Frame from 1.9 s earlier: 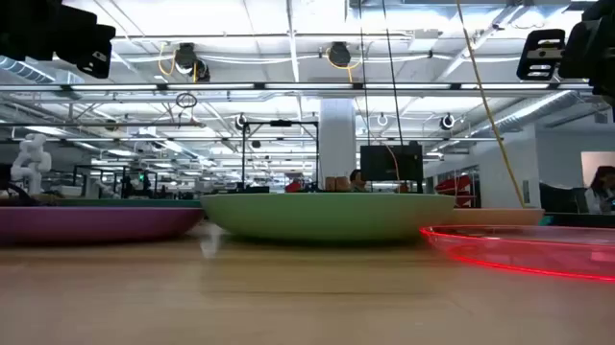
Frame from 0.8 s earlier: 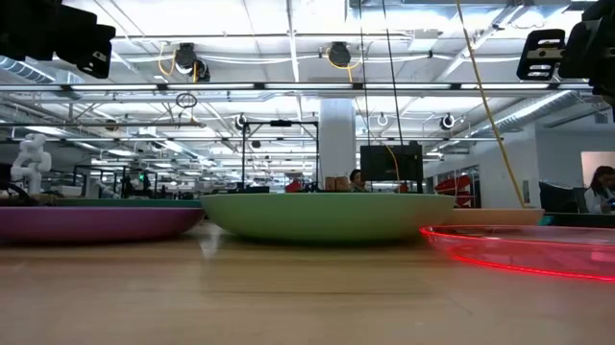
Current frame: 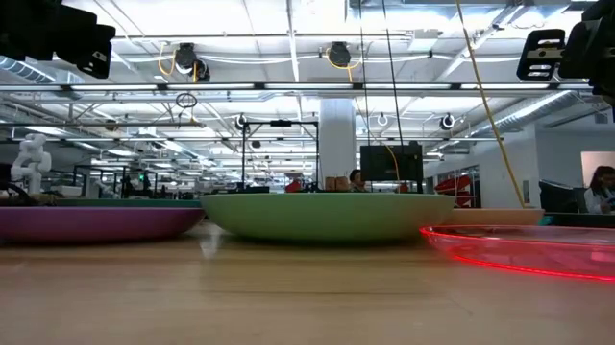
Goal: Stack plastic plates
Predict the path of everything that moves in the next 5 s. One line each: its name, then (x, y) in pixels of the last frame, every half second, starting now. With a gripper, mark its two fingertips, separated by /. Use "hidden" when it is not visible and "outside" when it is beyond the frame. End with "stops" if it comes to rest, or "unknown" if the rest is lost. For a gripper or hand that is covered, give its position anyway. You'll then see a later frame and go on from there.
robot's left gripper: (112, 30)/(94, 19) (112, 30)/(94, 19) (112, 30)/(94, 19) (116, 27)/(99, 21) outside outside outside (225, 58)/(228, 50) (199, 137)/(203, 135) (160, 168)/(166, 169) (165, 181)/(170, 183)
robot's right gripper: outside/(612, 35) outside/(612, 35) outside/(612, 35) outside/(610, 32) (482, 58)/(471, 69) (466, 21)/(456, 34) (430, 7)/(427, 18) (410, 1)/(410, 8) (406, 24)/(407, 28) (406, 26)/(407, 30) (407, 31)/(408, 36)

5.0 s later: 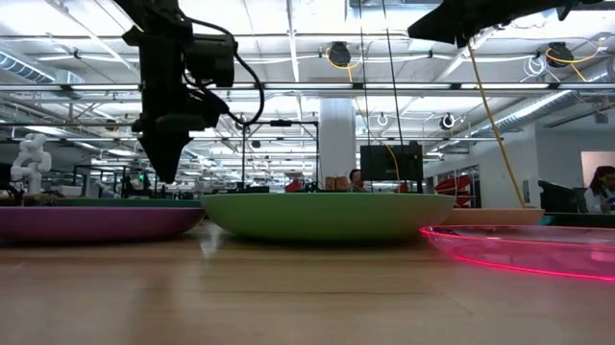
dark green plate: (130, 213) (130, 213) (130, 213) (130, 213) (130, 213) (132, 207) (141, 183) (200, 155) (265, 148) (285, 155) (282, 163)
robot's left gripper: (165, 181)/(170, 183) (163, 192)/(168, 194) (166, 193)/(170, 195) (169, 201)/(174, 204) (163, 217)/(167, 221) (160, 214)/(160, 215) (162, 185)/(162, 186) (202, 149)/(202, 150) (284, 131)/(284, 132) (267, 157)/(267, 158) (268, 158)/(268, 159)
robot's right gripper: (407, 31)/(408, 36) (410, 42)/(411, 47) (411, 45)/(412, 51) stops

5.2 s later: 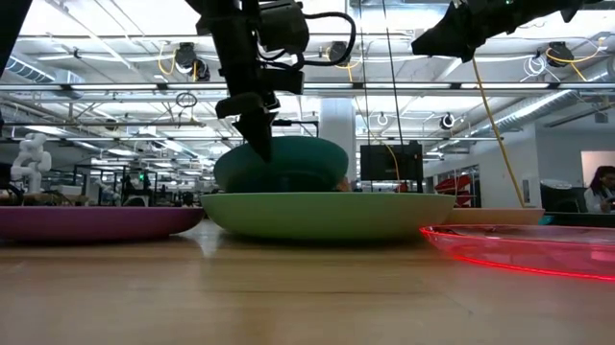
robot's left gripper: (268, 158)/(268, 159) (268, 158)/(268, 159) (271, 157)/(268, 159) (264, 155)/(261, 157) (261, 114)/(259, 113) (237, 132)/(234, 132) (228, 140)/(226, 139) (235, 143)/(235, 139) (247, 167)/(250, 165) (247, 170)/(252, 168) (244, 174)/(253, 170)

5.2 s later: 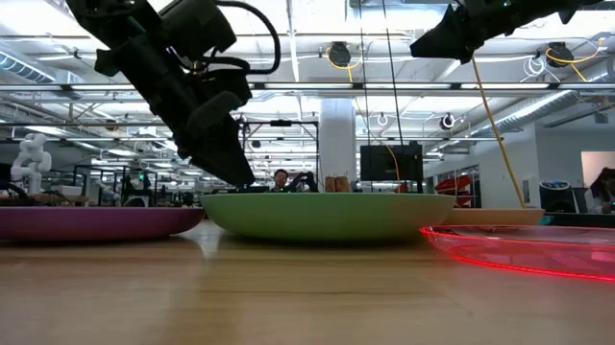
light green plate: (328, 217) (328, 217) (328, 217) (327, 217) (323, 217) (319, 217) (316, 218) (315, 217) (311, 207) (306, 182) (303, 144)
robot's left gripper: (243, 183)/(252, 180) (246, 194)/(256, 191) (245, 208)/(255, 207) (247, 211)/(258, 209) (249, 211)/(254, 210) (250, 210)/(253, 209) (253, 208)/(255, 207) (253, 208)/(255, 207) (258, 178)/(260, 177) (259, 145)/(261, 143) (259, 119)/(260, 117)

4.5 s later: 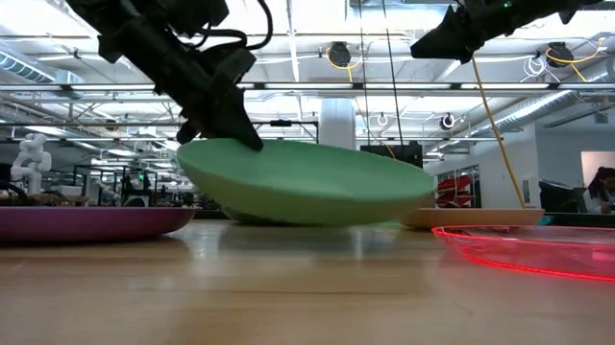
light green plate: (306, 182) (303, 144) (287, 155) (277, 156) (269, 160) (273, 169) (273, 172) (272, 174) (271, 176) (269, 177) (282, 198)
robot's left gripper: (259, 145)/(261, 143) (259, 119)/(260, 117) (245, 128)/(246, 127) (234, 133)/(236, 132) (226, 136)/(228, 135) (227, 148)/(229, 148) (228, 150)/(230, 150) (228, 151)/(230, 150) (226, 153)/(228, 153) (225, 156)/(227, 155) (224, 156)/(233, 154)
robot's right gripper: (410, 49)/(411, 54) (410, 49)/(411, 54) (410, 49)/(411, 54) (410, 49)/(411, 54) (410, 49)/(411, 54) (410, 49)/(411, 54) (410, 49)/(411, 54) (413, 63)/(414, 68) (400, 58)/(402, 62) (396, 43)/(397, 46) (396, 43)/(397, 47)

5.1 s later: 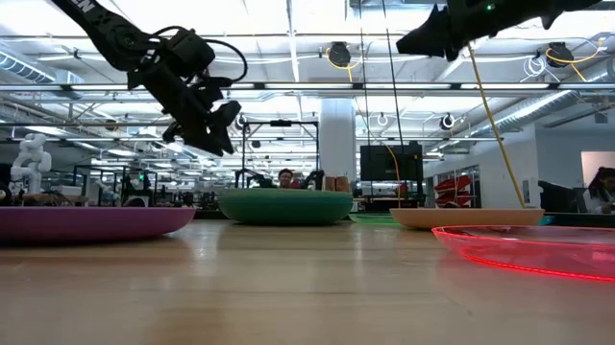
robot's left gripper: (224, 153)/(233, 151) (238, 110)/(243, 108) (239, 85)/(243, 81) (226, 94)/(230, 92) (217, 88)/(221, 87) (213, 86)/(218, 85) (213, 85)/(218, 84) (212, 87)/(217, 87) (212, 87)/(217, 86) (212, 88)/(218, 86) (201, 127)/(205, 124)
robot's right gripper: (396, 46)/(398, 50) (409, 76)/(411, 82) (410, 78)/(413, 84) (410, 77)/(412, 84) (390, 99)/(394, 106) (394, 126)/(401, 133) (493, 157)/(502, 160) (472, 158)/(484, 161) (427, 174)/(437, 180) (444, 198)/(451, 202) (449, 182)/(452, 188)

